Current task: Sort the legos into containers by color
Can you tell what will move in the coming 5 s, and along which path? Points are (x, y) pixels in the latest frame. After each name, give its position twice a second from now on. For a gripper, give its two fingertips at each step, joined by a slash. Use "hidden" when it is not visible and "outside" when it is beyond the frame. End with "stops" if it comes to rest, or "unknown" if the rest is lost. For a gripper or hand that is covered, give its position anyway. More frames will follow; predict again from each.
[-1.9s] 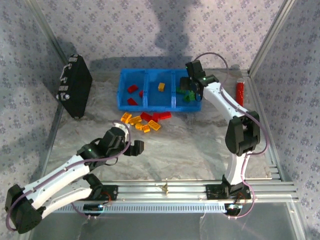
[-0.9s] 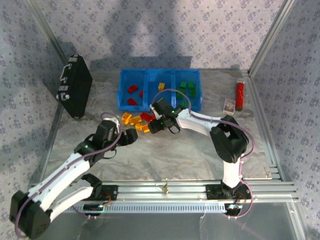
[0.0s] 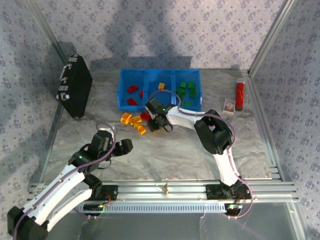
small yellow lego brick: (142, 130) (142, 130) (142, 130) hidden hidden (146, 128) (151, 117) (156, 105) (158, 97) (156, 94) (154, 92)
robot's left gripper: (118, 146)/(131, 143) (119, 145)/(132, 143) (128, 142)/(141, 141) (138, 130)/(150, 130) (137, 131)/(147, 131) (140, 129)/(148, 130) (140, 134)/(147, 135) (146, 120)/(151, 121) (145, 101)/(162, 103) (133, 126)/(148, 127) (136, 126)/(147, 126)
robot's right gripper: (152, 127)/(158, 124) (152, 105)/(157, 103) (154, 106)/(169, 100) (169, 110)/(185, 106) (178, 116)/(193, 114) (181, 117)/(197, 115) (182, 117)/(197, 116) (186, 116)/(201, 116) (188, 117)/(203, 117) (184, 122)/(198, 122) (184, 122)/(198, 121)

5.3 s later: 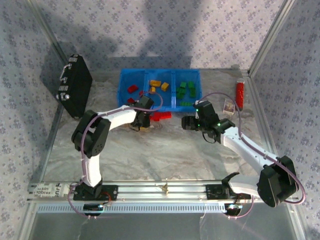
small yellow lego brick: (142, 127) (153, 111) (164, 96) (164, 94) (164, 94) (164, 94) (164, 93) (165, 92) (167, 91) stops
long yellow lego brick: hidden hidden (126, 118) hidden (126, 118) hidden hidden hidden hidden (156, 93) (156, 93)
robot's left gripper: (139, 124)/(145, 124) (146, 111)/(152, 112) (141, 103)/(158, 105) (112, 125)/(128, 123) (118, 120)/(129, 118) (121, 120)/(127, 119) (126, 111)/(131, 110) (148, 90)/(157, 92) (132, 111)/(148, 114) (123, 123)/(138, 124) (129, 118)/(142, 120)

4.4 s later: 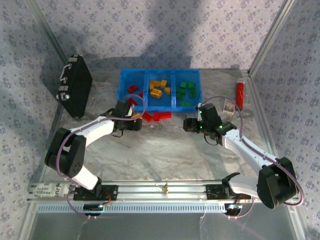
long yellow lego brick: (136, 119) hidden hidden hidden hidden (162, 89) (161, 89) (161, 87) stops
robot's left gripper: (123, 123)/(138, 125) (128, 119)/(142, 121) (134, 121)/(140, 122) (139, 113)/(144, 114) (148, 88)/(164, 91) (131, 121)/(147, 123) (131, 119)/(145, 119) (134, 109)/(148, 109) (138, 112)/(152, 114) (138, 119)/(152, 121) (140, 115)/(153, 117)
robot's right gripper: (186, 124)/(198, 124) (186, 123)/(198, 124) (186, 123)/(199, 124) (187, 123)/(199, 124) (188, 123)/(201, 124) (182, 129)/(193, 129) (176, 119)/(183, 119) (177, 108)/(183, 108) (171, 113)/(184, 112) (173, 114)/(186, 114) (178, 119)/(191, 119)

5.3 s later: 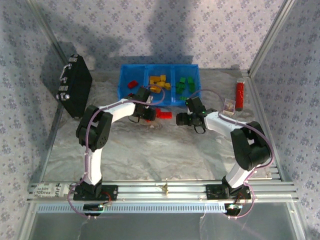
small red lego brick: (157, 113) (157, 113) (157, 113) (157, 113) (157, 113) (157, 115) (157, 118) (130, 82) (128, 80) stops
robot's left gripper: (142, 115)/(152, 117) (141, 116)/(147, 117) (128, 119)/(141, 120) (125, 122)/(138, 121) (110, 120)/(125, 117) (103, 124)/(117, 120) (97, 124)/(111, 118) (103, 128)/(117, 123) (125, 128)/(141, 128) (158, 111)/(171, 117) (164, 112)/(176, 118)
robot's right gripper: (180, 120)/(193, 120) (181, 123)/(194, 124) (175, 124)/(189, 123) (159, 113)/(173, 110) (154, 109)/(166, 107) (154, 113)/(160, 111) (146, 112)/(151, 110) (133, 82)/(147, 79) (145, 94)/(159, 90) (187, 99)/(204, 99) (193, 109)/(210, 110)

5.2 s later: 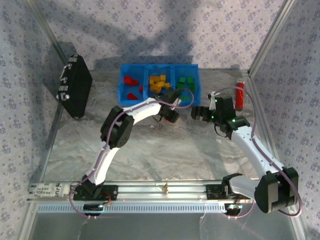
small red lego brick: (127, 79) (127, 79) hidden (127, 82) (128, 84) (128, 85) stops
long red lego brick: (170, 116) hidden (131, 88) (135, 89) stops
robot's left gripper: (165, 114)/(174, 119) (154, 114)/(158, 116) (129, 73)/(144, 74) (116, 105)/(134, 106) (86, 127)/(106, 123) (80, 137)/(100, 133) (80, 132)/(99, 127) (85, 126)/(103, 122) (85, 118)/(103, 115) (92, 121)/(110, 120) (94, 116)/(111, 116)
robot's right gripper: (194, 111)/(210, 112) (197, 111)/(213, 113) (194, 113)/(210, 114) (204, 115)/(222, 118) (217, 129)/(237, 132) (220, 128)/(239, 132) (221, 126)/(239, 131) (221, 122)/(239, 127) (221, 118)/(239, 122) (218, 115)/(236, 118) (210, 120)/(228, 119)

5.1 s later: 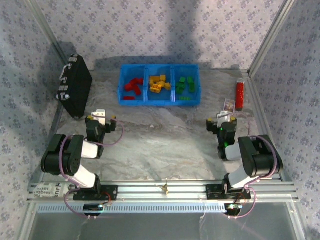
robot's right gripper: (212, 118)/(229, 118) (216, 112)/(234, 114) stops

